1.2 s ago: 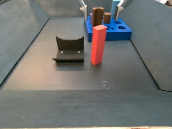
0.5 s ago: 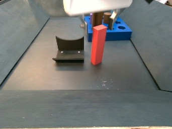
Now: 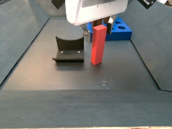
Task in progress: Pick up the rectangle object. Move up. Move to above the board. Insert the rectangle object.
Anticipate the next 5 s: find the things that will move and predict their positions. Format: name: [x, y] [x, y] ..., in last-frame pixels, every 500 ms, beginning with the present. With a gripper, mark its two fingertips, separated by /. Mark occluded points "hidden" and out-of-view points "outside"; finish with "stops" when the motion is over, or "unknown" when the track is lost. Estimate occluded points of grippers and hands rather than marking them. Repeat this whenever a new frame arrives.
red rectangular block: [98, 45] [99, 44] [99, 43] [99, 40] [101, 29] [102, 18] [101, 11] [99, 5] [98, 0] hidden hidden
gripper: [90, 41]/[107, 34] [94, 38]/[102, 35] [95, 37]/[103, 34] [95, 34]/[103, 31] [96, 22]/[105, 19] [96, 7]/[107, 5] outside outside outside outside outside

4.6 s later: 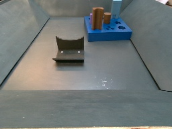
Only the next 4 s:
red rectangular block: hidden hidden [94, 0] [95, 5] [94, 5] [93, 6] [94, 6] [92, 9] [91, 11]
gripper: outside outside outside outside outside outside outside [88, 1]/[95, 1] [88, 7]/[94, 7]

